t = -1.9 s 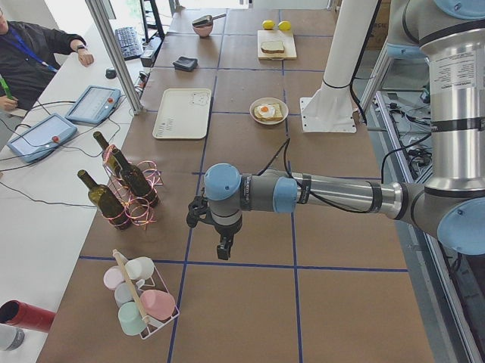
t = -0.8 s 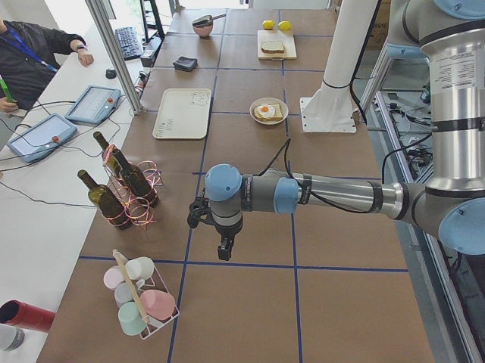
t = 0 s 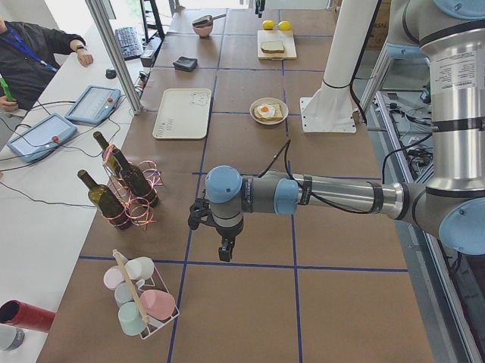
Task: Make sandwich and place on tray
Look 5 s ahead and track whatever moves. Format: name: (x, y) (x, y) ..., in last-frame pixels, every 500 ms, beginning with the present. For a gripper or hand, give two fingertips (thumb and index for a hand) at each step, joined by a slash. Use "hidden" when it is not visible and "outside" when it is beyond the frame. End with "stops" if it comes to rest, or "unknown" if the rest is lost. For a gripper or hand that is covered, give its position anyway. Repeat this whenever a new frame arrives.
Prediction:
plain bread slice: (272, 47) (272, 47) (272, 47) (272, 47) (272, 47) (272, 47) (272, 47) (272, 47) (273, 48) (266, 49) (255, 58)
robot's right gripper: (262, 21)/(259, 17) (269, 29)/(266, 26) (271, 36)/(269, 33) (271, 41)/(269, 38) (270, 45)/(269, 42) (271, 46)/(269, 44) (270, 47)/(269, 45) (269, 47)/(269, 46) (270, 46)/(269, 46) (264, 45)/(264, 45) (252, 52)/(252, 52)

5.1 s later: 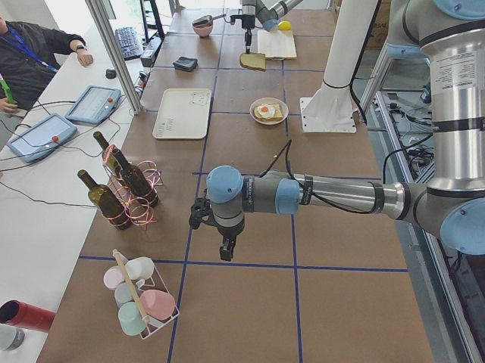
plain bread slice: (252, 61) (259, 78) (266, 95) (269, 103) (269, 104) (268, 104) (268, 104) (268, 104) (268, 104) (268, 104) hidden
robot's left gripper: (230, 256)/(237, 230) (230, 256)/(237, 230) (230, 257)/(237, 231) (230, 257)/(237, 231) (230, 257)/(238, 231) (229, 254)/(236, 228) (224, 243)/(234, 219) (195, 212)/(210, 191) (184, 181)/(202, 163) (216, 147)/(229, 129) (244, 129)/(249, 111)
robot's right gripper: (250, 56)/(250, 57) (251, 74)/(250, 74) (263, 93)/(263, 93) (266, 98)/(266, 98) (264, 99)/(263, 99) (247, 90)/(247, 87) (229, 68)/(229, 62) (228, 41)/(224, 35) (242, 18)/(238, 12) (253, 12)/(250, 5) (254, 11)/(250, 5)

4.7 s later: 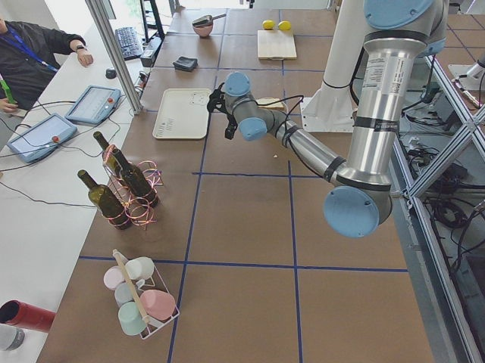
plain bread slice: (268, 104) hidden hidden (268, 104) (268, 104) (268, 104) (256, 95) (226, 89) (192, 88) (182, 98) (177, 103)
round white plate: (269, 111) (269, 111) (269, 111) (269, 111) (269, 111) (268, 111) (257, 102) (227, 95) (192, 94) (181, 105) (177, 110)
bread slice with fried egg: (268, 112) hidden hidden (268, 112) (267, 112) (267, 112) (256, 103) (227, 96) (192, 95) (181, 106) (177, 111)
hand on the left: (15, 103)/(17, 107) (15, 103)/(17, 107) (15, 103)/(17, 107) (15, 103)/(17, 107) (15, 103)/(17, 107) (15, 103)/(17, 107) (7, 95)/(8, 100) (3, 96)/(4, 101) (2, 102)/(4, 106) stops
robot's left gripper: (231, 137)/(239, 119) (251, 125)/(253, 110) (257, 125)/(257, 118) (264, 125)/(264, 119) (268, 126)/(268, 122) (268, 124)/(268, 124) (262, 116)/(262, 116) (227, 108)/(227, 107) (188, 106)/(188, 105) (175, 116)/(175, 116) (171, 119)/(173, 113)

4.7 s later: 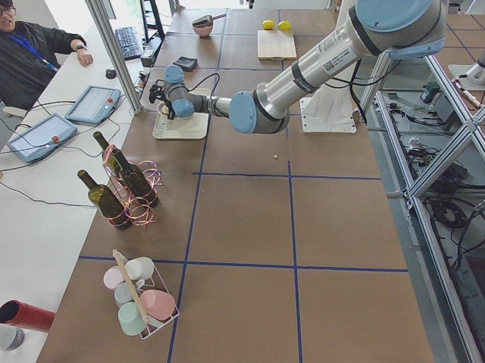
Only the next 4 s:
robot's left gripper: (174, 119)/(174, 118) (171, 118)/(175, 106) (189, 121)/(196, 107) (191, 135)/(204, 122) (201, 203)/(214, 185) (226, 248)/(235, 223) (238, 258)/(247, 232) stops

